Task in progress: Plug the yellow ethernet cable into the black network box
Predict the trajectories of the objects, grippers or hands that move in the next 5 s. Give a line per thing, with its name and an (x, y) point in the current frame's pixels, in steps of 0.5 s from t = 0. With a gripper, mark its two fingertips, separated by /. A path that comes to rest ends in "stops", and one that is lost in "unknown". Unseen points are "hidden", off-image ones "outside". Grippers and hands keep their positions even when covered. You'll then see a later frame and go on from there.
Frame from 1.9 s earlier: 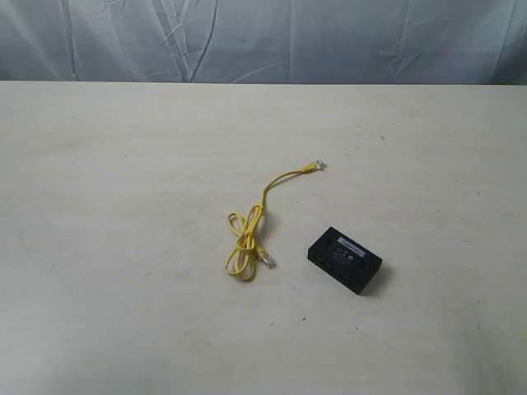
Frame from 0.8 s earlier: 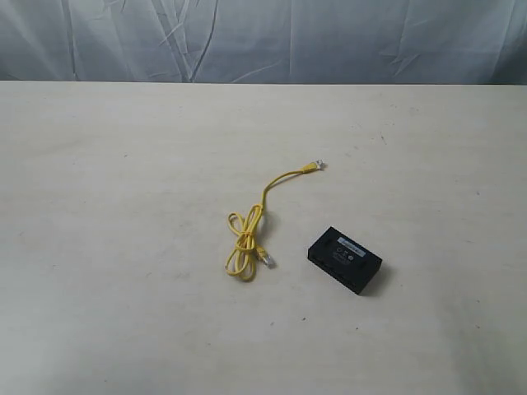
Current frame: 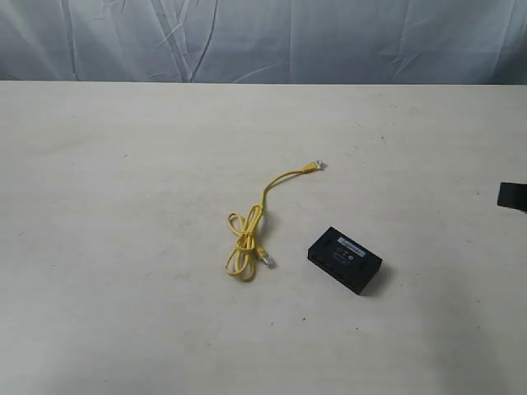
yellow ethernet cable: (253, 229) (253, 229) (253, 229) (253, 229) (253, 229) (253, 229) (253, 229) (239, 233) (175, 268) (117, 321) (108, 341)
robot's left gripper: outside outside outside outside (158, 105)/(159, 105) (275, 140)/(275, 140) (297, 159)/(304, 172) (296, 180)/(297, 182) (225, 175)/(225, 177) (163, 249)/(164, 251) (165, 267)/(166, 269)
robot's right gripper: outside (463, 237)/(463, 237) (446, 241)/(446, 241) (442, 236)/(442, 236) (442, 237)/(442, 237) (442, 234)/(442, 234) (442, 235)/(442, 235) (442, 235)/(442, 235) (422, 272)/(422, 272) (385, 294)/(385, 294) (363, 282)/(364, 282)

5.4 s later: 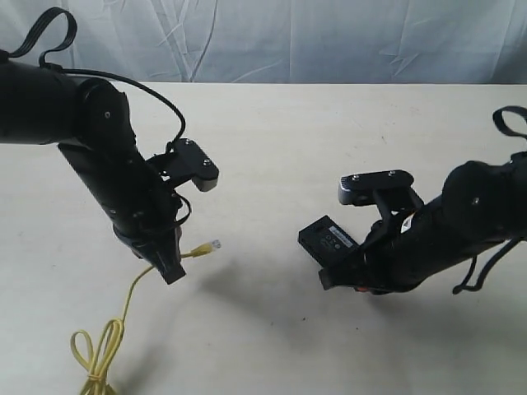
yellow ethernet cable: (114, 340) (160, 336) (201, 335) (209, 341) (208, 340) (207, 339) (207, 335) (207, 333) (207, 332) (208, 330) (209, 328)
robot's left gripper: (173, 263)/(174, 266) (229, 280)/(230, 283) (262, 269)/(264, 271) (280, 277)/(281, 280) (273, 278)/(275, 280) (266, 281)/(267, 283) (269, 271)/(270, 273) (269, 270)/(270, 273) (270, 270)/(270, 272) (275, 265)/(275, 268) (279, 267)/(279, 269)
robot's right gripper: (356, 285)/(356, 285) (381, 207)/(381, 207) (359, 218)/(359, 218) (346, 233)/(346, 233) stops

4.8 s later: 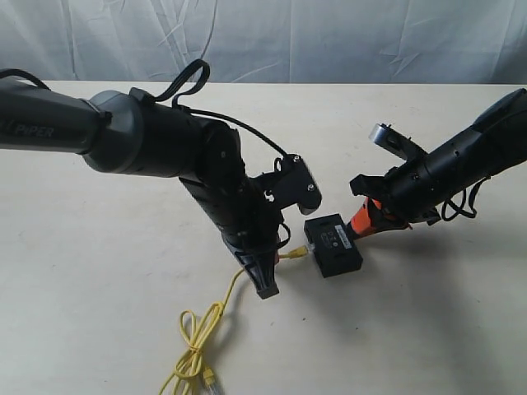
yellow ethernet cable: (208, 329) (210, 326) (209, 318) stops
robot's left gripper: (277, 266)/(277, 268) (281, 264)/(281, 266) (286, 253)/(286, 255) (285, 247)/(287, 260) (214, 178)/(216, 180) (6, 118)/(7, 118) outside outside outside outside outside
robot's right gripper: (346, 234)/(346, 234) (345, 237)/(345, 237) (356, 224)/(356, 224) (374, 206)/(374, 206) (412, 167)/(412, 167) outside outside outside outside stops

